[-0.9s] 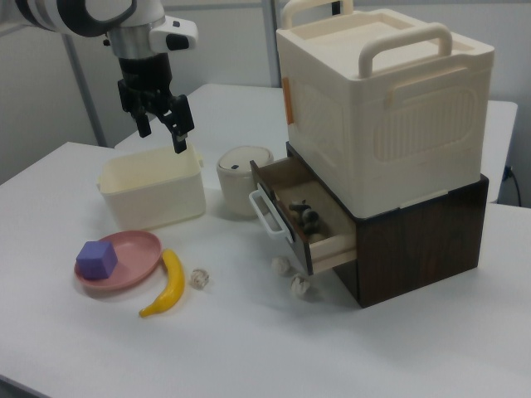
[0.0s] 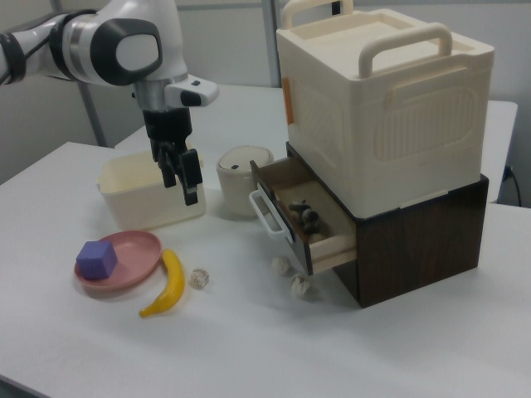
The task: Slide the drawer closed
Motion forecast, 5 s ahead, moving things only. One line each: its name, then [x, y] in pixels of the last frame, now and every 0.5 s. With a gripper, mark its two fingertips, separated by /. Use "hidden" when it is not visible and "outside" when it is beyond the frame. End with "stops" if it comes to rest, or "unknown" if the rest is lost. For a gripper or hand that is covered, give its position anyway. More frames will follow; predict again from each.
dark wooden drawer with white handle: [299, 214] [299, 214] [303, 213] [313, 210] [324, 207] [330, 205] stops
gripper: [193, 204]/[174, 189] [210, 230]/[200, 221] [241, 238]/[241, 238] [282, 230]/[282, 230] [320, 233]/[320, 233] [260, 225]/[260, 225] [189, 183]/[189, 183] [188, 178]/[176, 173] [205, 167]/[172, 157] [211, 167]/[178, 156] [213, 167]/[180, 156]

